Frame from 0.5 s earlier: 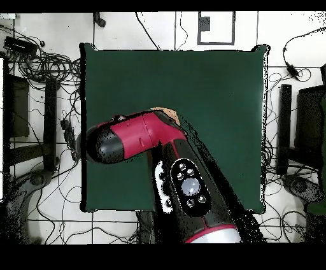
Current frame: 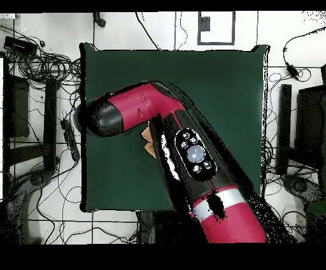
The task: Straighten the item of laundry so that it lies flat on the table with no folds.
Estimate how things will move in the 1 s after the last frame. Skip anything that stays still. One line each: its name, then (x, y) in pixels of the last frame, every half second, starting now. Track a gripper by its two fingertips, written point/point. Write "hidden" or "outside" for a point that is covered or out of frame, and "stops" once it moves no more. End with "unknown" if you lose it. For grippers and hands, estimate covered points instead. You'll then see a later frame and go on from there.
robot gripper: (118, 127)/(114, 115) (112, 116)/(108, 104) (105, 112)/(101, 100)

